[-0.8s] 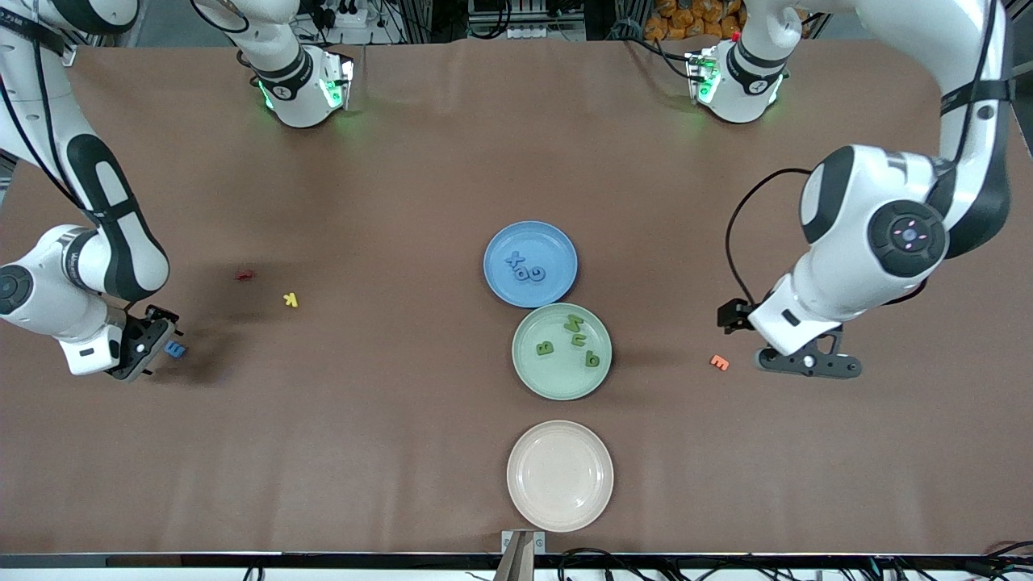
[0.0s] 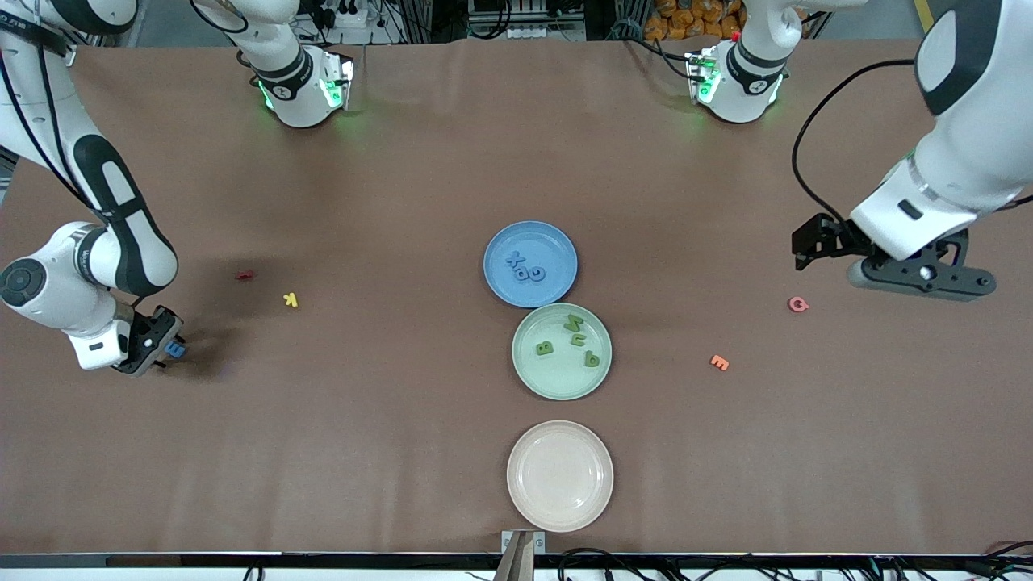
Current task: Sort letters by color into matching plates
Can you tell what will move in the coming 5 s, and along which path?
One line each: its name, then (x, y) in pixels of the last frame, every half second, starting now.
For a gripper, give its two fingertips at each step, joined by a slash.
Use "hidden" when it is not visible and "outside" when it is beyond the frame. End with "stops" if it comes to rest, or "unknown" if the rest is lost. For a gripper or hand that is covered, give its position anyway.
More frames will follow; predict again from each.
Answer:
robot's left gripper: (800, 265)/(867, 275) (831, 238)/(901, 246) (843, 226)/(912, 232) (841, 221)/(909, 227) (839, 214)/(906, 218) (865, 211)/(934, 213) (873, 214)/(942, 216) (870, 222)/(940, 224) (870, 228)/(940, 230) stops
robot's right gripper: (162, 363)/(179, 341) (163, 359)/(172, 347) (163, 358)/(172, 348) (168, 362)/(178, 352) (188, 359)/(199, 351) (244, 353)/(256, 347) (334, 332)/(347, 328) (430, 289)/(443, 287) (502, 261)/(515, 259) (525, 254)/(539, 252) (499, 269)/(537, 265)

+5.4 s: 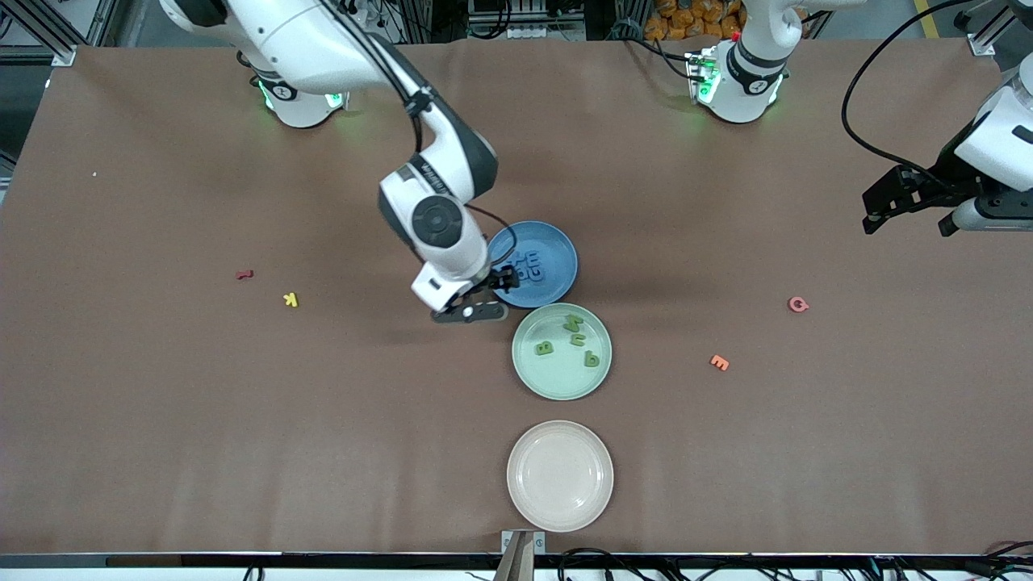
robot's left gripper: (868, 230)/(937, 231) (869, 227)/(938, 228) (871, 224)/(940, 225) (871, 224)/(939, 225) (869, 224)/(938, 225) (868, 225)/(937, 226) (868, 225)/(936, 227) (868, 226)/(936, 227) (868, 226)/(936, 227) (870, 225)/(939, 226) (882, 206)/(953, 207)
robot's right gripper: (462, 291)/(505, 288) (366, 333)/(413, 331) (279, 362)/(327, 363) (222, 373)/(272, 373) (167, 370)/(220, 371) (128, 340)/(187, 342) (68, 296)/(136, 299) (30, 244)/(105, 248) (36, 223)/(111, 226) (44, 209)/(117, 209) (65, 207)/(134, 207)

